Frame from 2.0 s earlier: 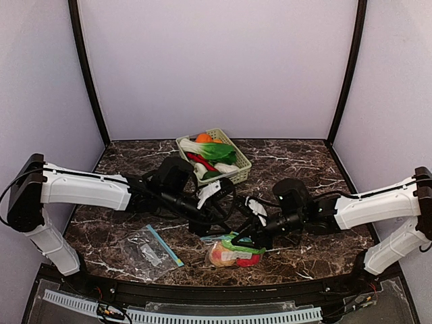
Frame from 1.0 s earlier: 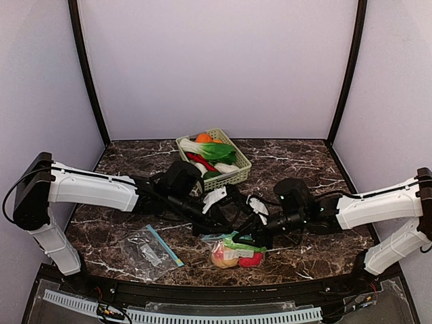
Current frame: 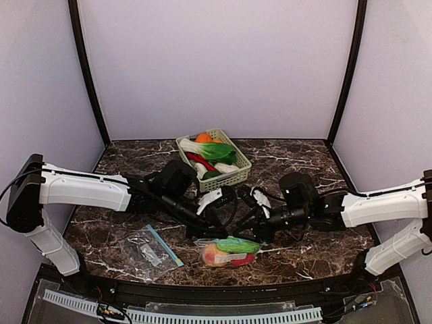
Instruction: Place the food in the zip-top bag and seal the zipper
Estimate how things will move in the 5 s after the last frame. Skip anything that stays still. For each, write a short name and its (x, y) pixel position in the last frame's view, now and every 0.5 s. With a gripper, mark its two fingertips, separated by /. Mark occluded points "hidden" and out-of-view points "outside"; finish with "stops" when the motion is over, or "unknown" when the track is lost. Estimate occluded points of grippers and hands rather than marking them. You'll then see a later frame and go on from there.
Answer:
left gripper: (225, 237)/(227, 234) (225, 238)/(228, 235) (224, 238)/(227, 234) (224, 237)/(226, 234) (221, 234)/(224, 231) (220, 233)/(223, 230) (219, 234)/(222, 231) (218, 242)/(221, 238) stops
right gripper: (236, 225)/(235, 234) (230, 228)/(233, 235) (229, 231)/(231, 237) (227, 234)/(230, 239) (228, 232)/(230, 236) (228, 231)/(231, 235) (228, 231)/(231, 235) (224, 230)/(225, 242) (223, 227)/(222, 241) (226, 234)/(223, 250) (225, 239)/(221, 256)

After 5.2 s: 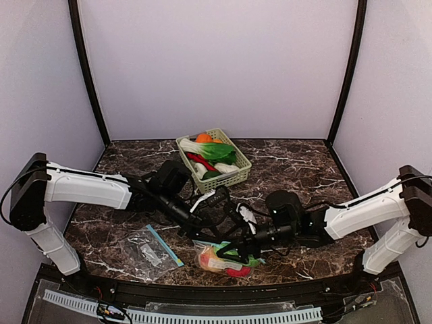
zip-top bag filled with toy food: (225, 259) (225, 257) (224, 254) (225, 253) (228, 255) (240, 241) (255, 223) (279, 202) (292, 195) (306, 196) (306, 196)
left gripper: (219, 242)/(222, 238) (219, 242)/(223, 238) (219, 239)/(222, 235) (212, 238)/(215, 234) (205, 238)/(208, 234) (194, 220)/(199, 215) (182, 197)/(189, 191) (163, 213)/(167, 208) (141, 224)/(143, 219) (131, 239)/(134, 235) (134, 243)/(136, 239)
right gripper: (221, 237)/(217, 254) (217, 247)/(218, 252) (216, 244)/(218, 249) (217, 244)/(219, 249) (220, 247)/(221, 251) (232, 232)/(233, 236) (247, 212)/(249, 215) (274, 189)/(275, 192) (289, 177)/(289, 182) (302, 165)/(301, 173) (297, 167)/(298, 174)

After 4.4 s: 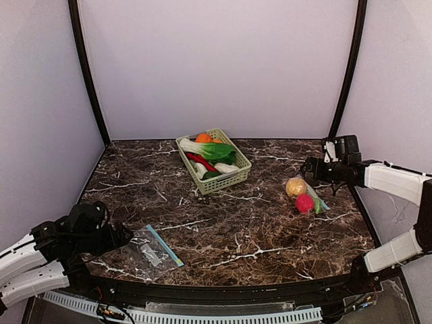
empty clear zip-top bag with blue zipper: (151, 253) (157, 252) (167, 242) (181, 222) (200, 198) (209, 188) (209, 188) (213, 186) (227, 187) (235, 191) (239, 198)
left gripper: (131, 239)/(134, 234) (134, 242)/(136, 239) (145, 229)/(147, 226) (162, 203)/(163, 200) (177, 176)/(178, 173) (184, 165)/(184, 161) (184, 165)/(184, 161) (180, 173)/(180, 168) (194, 202)/(186, 186) (226, 223)/(216, 201) (237, 220)/(234, 207)
right gripper: (303, 165)/(301, 173) (297, 167)/(298, 174) (282, 179)/(285, 186) (264, 195)/(267, 202) (249, 209)/(251, 216) (241, 216)/(243, 221) (238, 217)/(240, 221) (237, 215)/(238, 218) (236, 209)/(238, 213) (238, 207)/(239, 211) (239, 205)/(240, 209)

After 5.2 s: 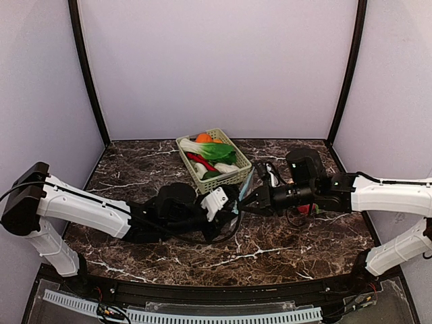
empty clear zip-top bag with blue zipper: (240, 200) (244, 206) (248, 206) (252, 208) (257, 210) (258, 209) (256, 210) (254, 211) (254, 211) stops
left gripper: (236, 217)/(236, 209) (239, 217)/(238, 211) (240, 225)/(239, 219) (236, 232)/(236, 226) (238, 241)/(237, 233) (259, 226)/(255, 222) (262, 221)/(259, 216) (257, 218)/(254, 213) (256, 215)/(254, 211) (254, 214)/(253, 210) (252, 212)/(251, 209)
right gripper: (239, 204)/(240, 208) (244, 202)/(245, 206) (254, 200)/(255, 203) (267, 195)/(268, 197) (276, 190)/(277, 193) (277, 184)/(278, 187) (271, 184)/(273, 187) (269, 184)/(271, 187) (267, 185)/(269, 188) (264, 190)/(266, 194) (260, 198)/(262, 202)

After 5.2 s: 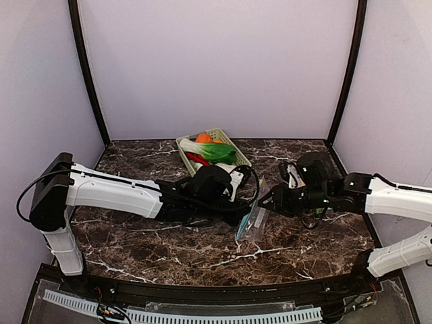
empty clear zip-top bag with blue zipper: (253, 215) (253, 215) (253, 215) (253, 214) (250, 212) (240, 208) (239, 209) (243, 210) stops
pale green basket of toy vegetables: (213, 161) (213, 161) (213, 161) (213, 161) (213, 161) (213, 161) (213, 161) (213, 161) (213, 165) (212, 171) (212, 177)
left gripper: (251, 211)/(250, 208) (251, 211)/(250, 208) (251, 212)/(250, 208) (250, 212)/(249, 209) (244, 211)/(244, 208) (227, 209)/(226, 205) (222, 212)/(223, 206) (205, 191)/(208, 184) (196, 181)/(200, 174) (199, 189)/(205, 183) (202, 197)/(209, 191)
right gripper: (258, 201)/(261, 206) (253, 202)/(255, 207) (251, 202)/(253, 207) (251, 204)/(252, 207) (250, 203)/(251, 206) (246, 202)/(247, 205) stops

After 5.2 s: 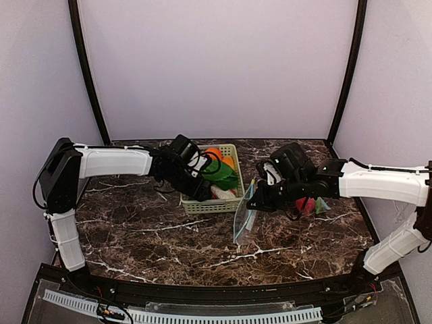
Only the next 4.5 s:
empty clear zip-top bag with blue zipper: (244, 213) (245, 213) (246, 212) (247, 211) (244, 211) (241, 213) (240, 215) (239, 216) (233, 202) (234, 181)
pale green basket of toy vegetables: (211, 180) (208, 190) (206, 193) stops
left gripper: (204, 200)/(211, 195) (196, 209)/(205, 202) (194, 211)/(204, 205) (195, 201)/(204, 196) (223, 201)/(229, 195) (235, 210)/(242, 204) (230, 209)/(236, 204) (224, 205)/(227, 201) (221, 198)/(223, 193) (223, 185)/(225, 180)

